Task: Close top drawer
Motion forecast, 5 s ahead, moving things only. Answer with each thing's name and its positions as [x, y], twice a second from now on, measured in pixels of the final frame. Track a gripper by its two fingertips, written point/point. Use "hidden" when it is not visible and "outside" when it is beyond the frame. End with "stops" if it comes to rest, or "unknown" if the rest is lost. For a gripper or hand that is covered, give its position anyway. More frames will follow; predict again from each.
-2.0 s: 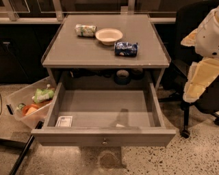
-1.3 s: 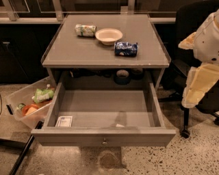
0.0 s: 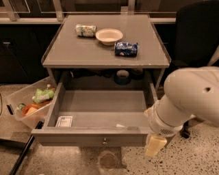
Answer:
robot gripper: [144, 113]/[149, 156] [145, 135]/[146, 150] [143, 142]/[144, 149] [139, 142]/[138, 148] [129, 136]/[129, 142] [122, 120]/[122, 139] [116, 103]/[120, 146] [118, 101]/[123, 147] [125, 107]/[129, 147] [132, 128]/[133, 149] [131, 150]/[132, 157]

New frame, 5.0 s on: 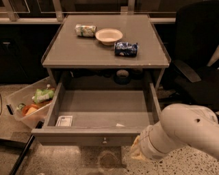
grey top drawer: [105, 109] [105, 109] [105, 109] [105, 108] [105, 107] [105, 104] [106, 99] [106, 95] [106, 91] [106, 88] [106, 84]
robot gripper: [131, 150]/[132, 157] [131, 151]/[132, 159] [129, 150]/[130, 158] [122, 143]/[123, 149] [120, 139]/[120, 144] [117, 130]/[118, 142] [117, 120]/[123, 151] [115, 110]/[121, 145] [114, 101]/[119, 139] [120, 96]/[122, 131] [126, 92]/[125, 122]

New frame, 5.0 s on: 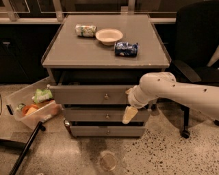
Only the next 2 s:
robot gripper: [126, 92]/[125, 122] [132, 90]/[128, 122] [138, 92]/[129, 125] [141, 93]/[129, 126] [142, 90]/[129, 121]

